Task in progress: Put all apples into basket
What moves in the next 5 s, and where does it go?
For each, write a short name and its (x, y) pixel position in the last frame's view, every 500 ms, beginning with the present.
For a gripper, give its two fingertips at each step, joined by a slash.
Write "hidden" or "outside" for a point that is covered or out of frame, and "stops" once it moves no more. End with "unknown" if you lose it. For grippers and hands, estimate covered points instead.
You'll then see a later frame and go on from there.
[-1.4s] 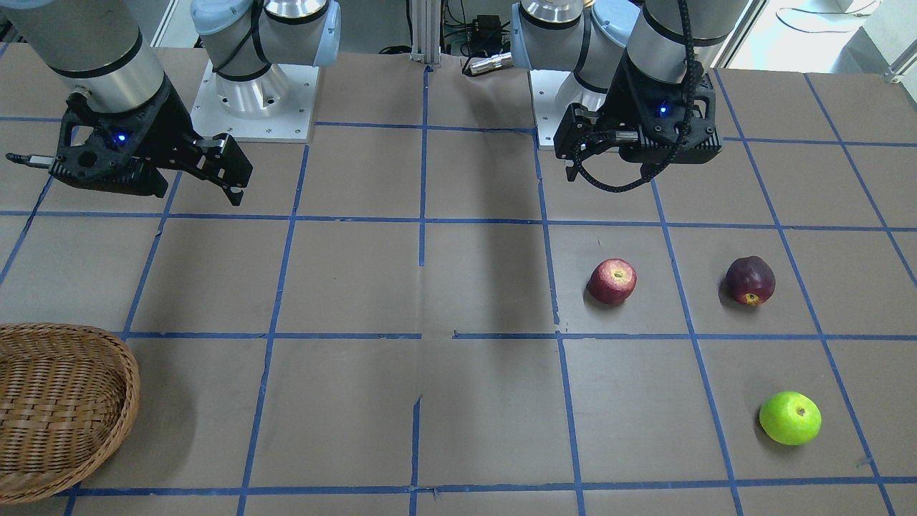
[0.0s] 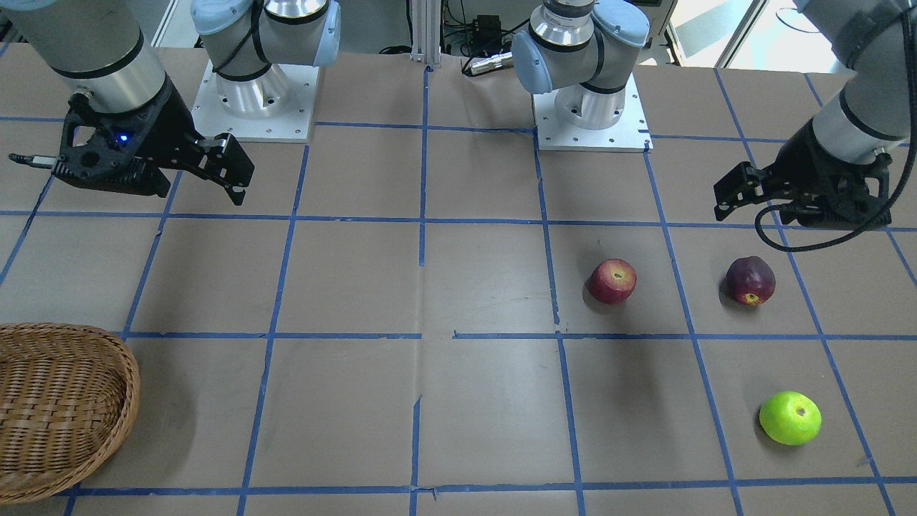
dark purple apple: (749, 281) (749, 281) (749, 281) (751, 284) (754, 288) (693, 296) (619, 308) (534, 323) (448, 338) (420, 343) (420, 343)
robot's left gripper: (778, 221)/(718, 218) (793, 281)/(738, 266) (777, 294)/(729, 274) (766, 296)/(722, 276) (769, 295)/(731, 282) (744, 302)/(700, 298) (603, 311)/(557, 308) (478, 335)/(436, 324) (446, 341)/(403, 333) (466, 330)/(415, 324) (561, 316)/(508, 313)
robot's right gripper: (239, 201)/(170, 193) (239, 201)/(170, 193) (239, 202)/(171, 194) (239, 203)/(171, 195) (240, 203)/(172, 196) (240, 205)/(172, 197) (241, 207)/(173, 199) (232, 225)/(164, 216) (241, 244)/(175, 235) (248, 276)/(183, 268) (339, 303)/(277, 306)

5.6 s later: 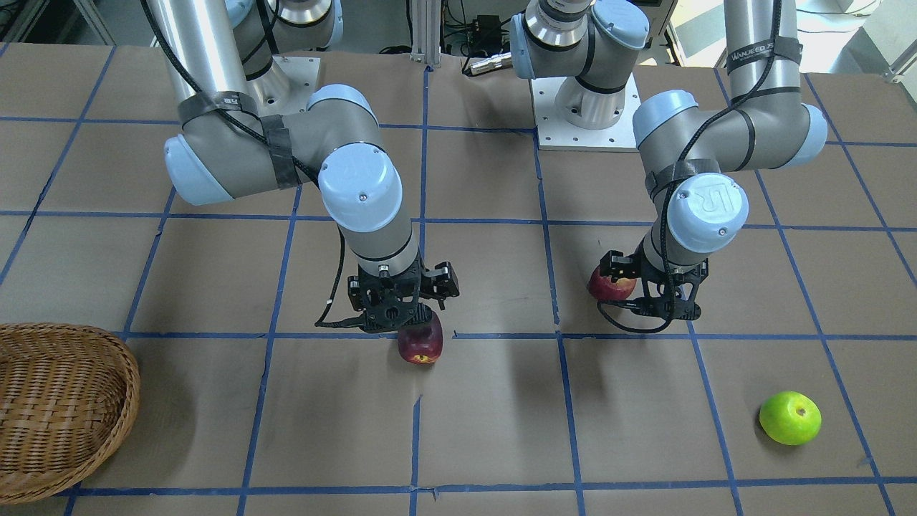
red apple: (612, 281) (611, 283) (610, 285) (601, 288) (535, 301) (469, 313) (420, 322) stops
robot's left gripper: (666, 282)/(613, 278) (646, 279)/(597, 274) (636, 277)/(589, 272) (631, 283)/(593, 280) (583, 299)/(544, 303) (467, 307)/(429, 316) (444, 310)/(398, 320) (504, 328)/(452, 338) (651, 320)/(599, 327) (791, 341)/(737, 344) (837, 399)/(778, 391)
robot's right gripper: (439, 306)/(384, 313) (450, 324)/(398, 332) (447, 343)/(397, 350) (407, 360)/(361, 364) (190, 390)/(131, 391) (33, 412)/outside outside outside outside (179, 340)/(102, 350) (390, 299)/(327, 300)

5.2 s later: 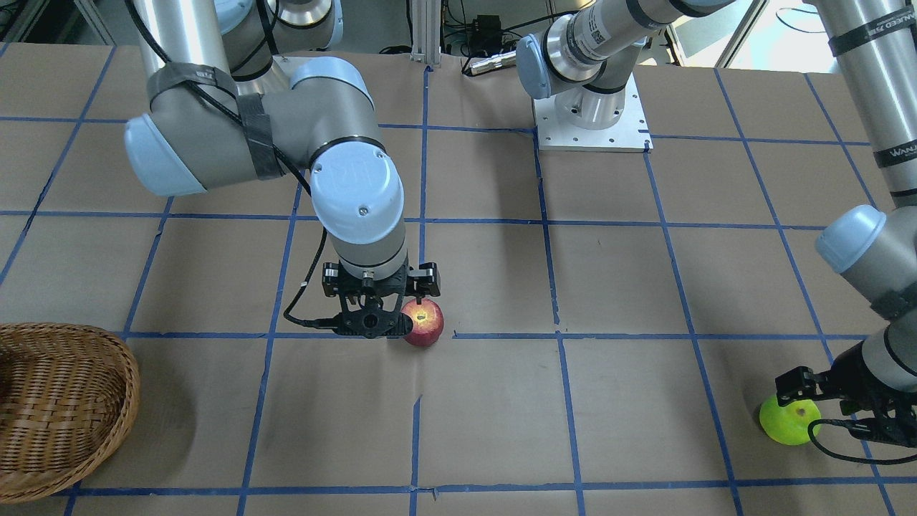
red apple: (420, 322) (420, 325) (420, 327) (329, 352) (236, 377) (149, 400) (94, 399) (39, 398) (15, 398) stops
green apple: (789, 417) (789, 417) (789, 417) (776, 409) (762, 400) (734, 389) (604, 356) (473, 324) (411, 309) stops
robot's left gripper: (840, 408)/(781, 400) (836, 418)/(779, 410) (827, 420)/(771, 412) (818, 419)/(765, 412) (814, 419)/(767, 413) (764, 387)/(719, 385) (633, 340)/(589, 350) (472, 308)/(428, 320) (437, 305)/(391, 314) (450, 298)/(395, 305) (517, 224)/(453, 220)
robot's right gripper: (416, 298)/(357, 298) (445, 313)/(392, 312) (446, 322)/(395, 320) (447, 330)/(405, 329) (389, 359)/(340, 354) (172, 411)/(112, 403) (36, 416)/outside (29, 408)/outside (39, 397)/outside (24, 391)/outside (150, 380)/(79, 382)

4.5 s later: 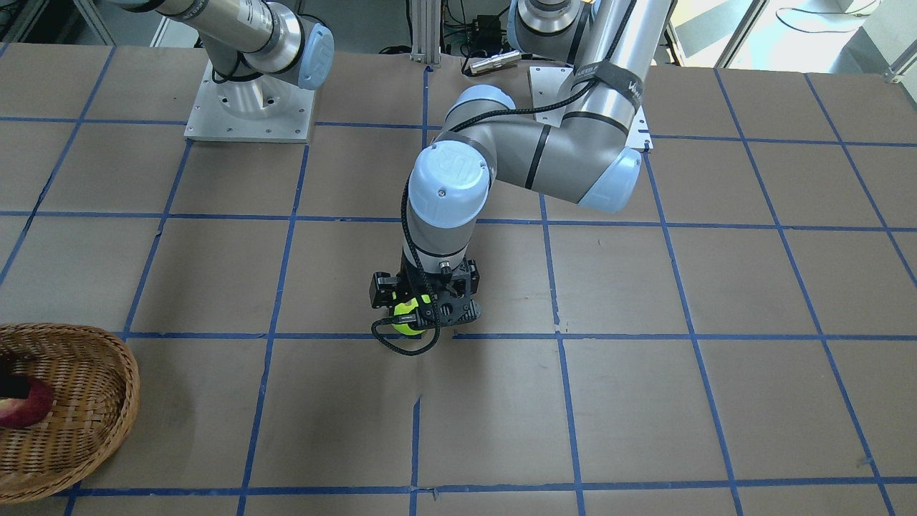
green apple: (411, 310) (411, 310) (411, 310) (411, 310) (411, 311) (409, 316) (387, 334) (286, 358) (147, 385) (62, 401) (68, 400)
robot's left gripper: (447, 301)/(393, 309) (508, 231)/(444, 228) (613, 188)/(547, 180) (644, 186)/(578, 179) (647, 186)/(580, 181) stops
robot's right gripper: (24, 392)/outside (129, 382)/(57, 385) (351, 340)/(287, 335) (432, 318)/(378, 312) (438, 309)/(387, 303) (441, 306)/(394, 301) (431, 322)/(387, 313) (293, 379)/(245, 356) (122, 403)/(69, 385) (95, 397)/(41, 386) (100, 396)/(47, 385)

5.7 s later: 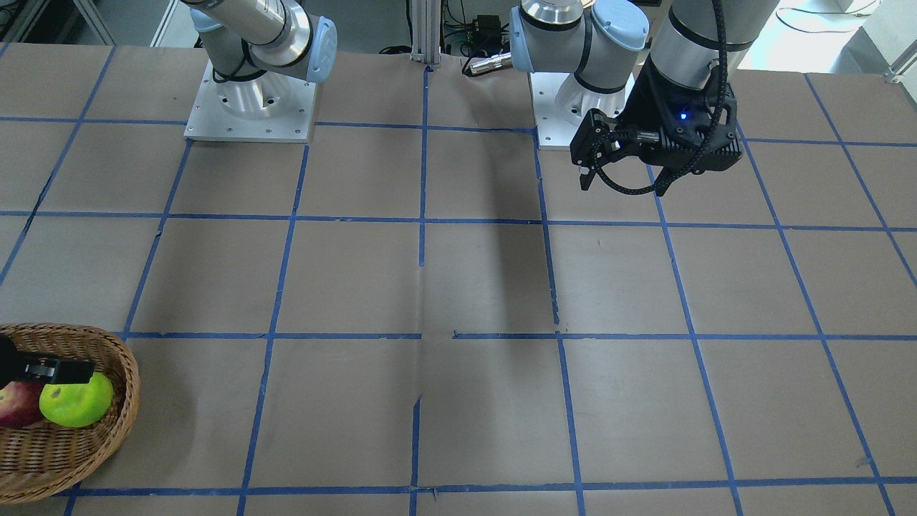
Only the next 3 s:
robot's right gripper: (89, 368)/(23, 358) (139, 266)/(66, 262) (196, 202)/(125, 194) (236, 184)/(167, 175) (232, 165)/(160, 156) (243, 140)/(170, 134) (255, 139)/(184, 137)

